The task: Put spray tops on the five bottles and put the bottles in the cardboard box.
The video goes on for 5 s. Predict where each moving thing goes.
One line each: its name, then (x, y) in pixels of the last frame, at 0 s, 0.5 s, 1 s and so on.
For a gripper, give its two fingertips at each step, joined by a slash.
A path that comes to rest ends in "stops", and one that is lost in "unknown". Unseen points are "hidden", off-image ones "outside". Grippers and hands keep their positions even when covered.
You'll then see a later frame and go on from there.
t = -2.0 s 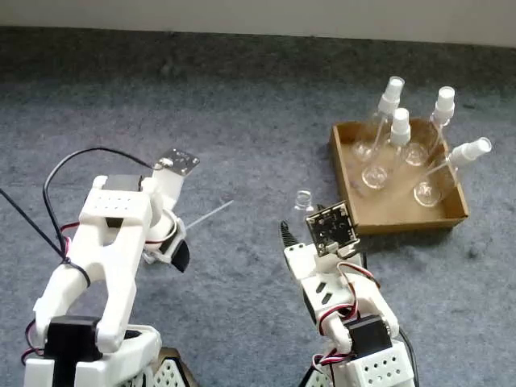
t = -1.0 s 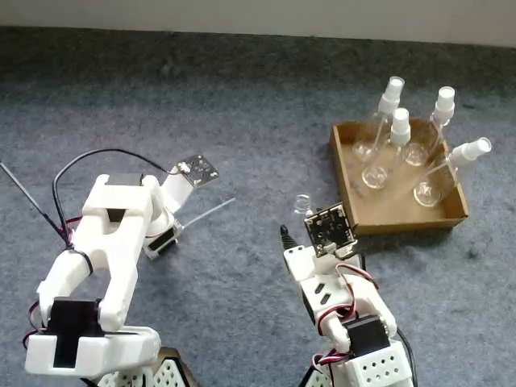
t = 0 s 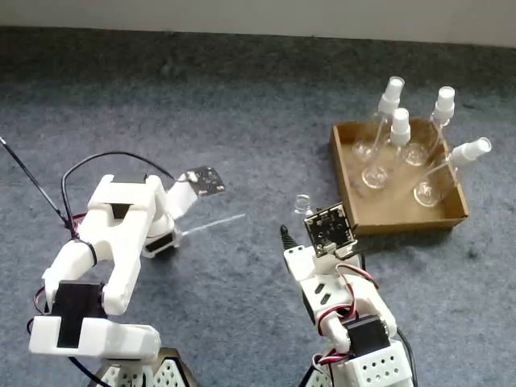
white spray top with tube: (177, 235) (182, 217) (182, 218) (182, 224) (182, 224) (182, 224) (182, 224) (182, 224) (182, 224) (181, 225) (176, 225)
left gripper: (151, 235)/(157, 248) (153, 214)/(155, 228) (153, 210)/(153, 225) (144, 212)/(150, 227) (126, 211)/(147, 221) (113, 222)/(146, 223) (126, 231)/(154, 222) (150, 233)/(180, 217) (162, 235)/(198, 207) (157, 236)/(186, 211) (156, 229)/(174, 220)

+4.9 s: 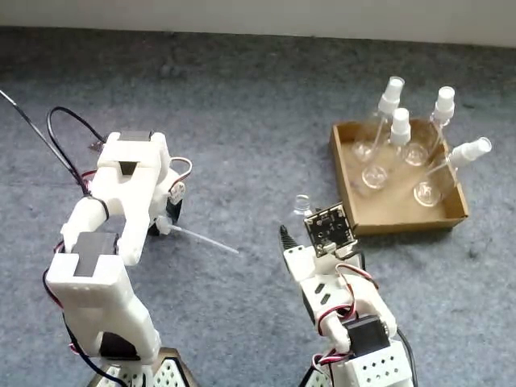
white spray top with tube: (177, 229) (171, 207) (177, 171) (184, 135) (195, 134) (195, 160) (194, 155) (206, 141) (218, 128) (237, 148) (252, 178)
clear plastic bottle: (302, 226) (298, 227) (293, 217) (287, 207) (278, 211) (269, 215) (264, 217) stops
left gripper: (157, 235)/(174, 225) (153, 205)/(176, 201) (156, 157)/(179, 154) (158, 109)/(182, 108) (173, 119)/(207, 120) (174, 146)/(209, 148) (171, 139)/(210, 145) (184, 123)/(222, 130) (197, 107)/(233, 114) (220, 131)/(251, 143) (239, 167)/(267, 178)
right gripper: (282, 225)/(318, 208) (278, 227)/(314, 209) (272, 215)/(308, 195) (266, 203)/(302, 181) (257, 208)/(291, 184) (247, 213)/(280, 188) (242, 216)/(274, 189) stops

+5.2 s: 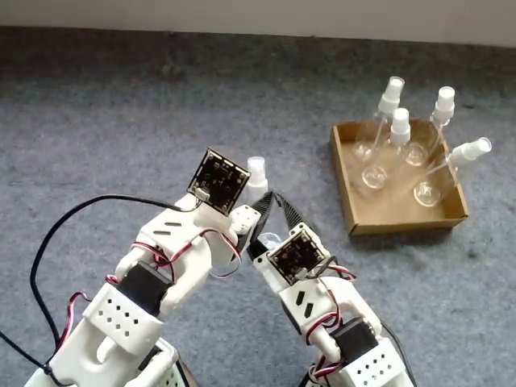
white spray top with tube: (258, 189) (255, 195) (254, 199) (257, 197) (258, 198) (275, 191) (322, 168) (380, 138) (419, 127) (427, 147) (421, 160)
clear plastic bottle: (264, 219) (262, 222) (260, 221) (261, 219) (261, 219) (276, 214) (317, 192) (369, 164) (407, 155) (411, 170) (404, 182)
left gripper: (247, 182)/(272, 191) (242, 189)/(269, 197) (237, 196)/(266, 206) (228, 197)/(270, 219) (198, 189)/(258, 214) (166, 180)/(199, 190) (158, 206)/(169, 209) (159, 233)/(168, 234) (162, 240)/(170, 241) (163, 245)/(171, 247) (163, 246)/(171, 248)
right gripper: (243, 219)/(273, 192) (241, 222)/(271, 195) (240, 221)/(270, 194) (241, 221)/(272, 193) (241, 221)/(272, 193) (256, 213)/(289, 189) (297, 188)/(339, 171) (347, 155)/(397, 143) (385, 139)/(434, 134) (395, 151)/(442, 153) (389, 165)/(430, 169)

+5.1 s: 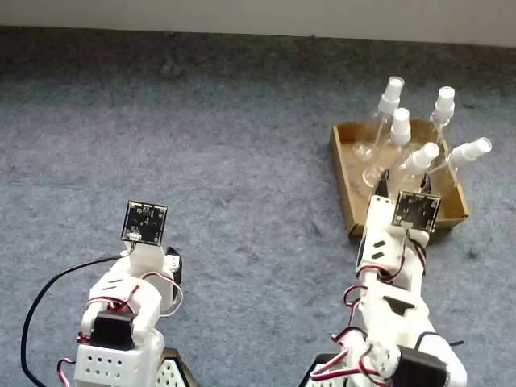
left gripper: (163, 246)/(171, 248) (163, 246)/(171, 248) (163, 246)/(171, 248) (163, 246)/(171, 248) (163, 246)/(171, 248) (163, 246)/(171, 248) (153, 243)/(161, 244) (138, 243)/(146, 243) (140, 249)/(148, 249) (142, 254)/(150, 254) (147, 272)/(155, 272)
right gripper: (387, 168)/(427, 173) (389, 166)/(429, 170) (391, 163)/(432, 168) (392, 165)/(444, 172) (395, 165)/(450, 171) (402, 164)/(450, 169) (390, 173)/(419, 175) (354, 199)/(363, 199) (339, 223)/(348, 222) (332, 242)/(341, 242) (319, 271)/(328, 271)

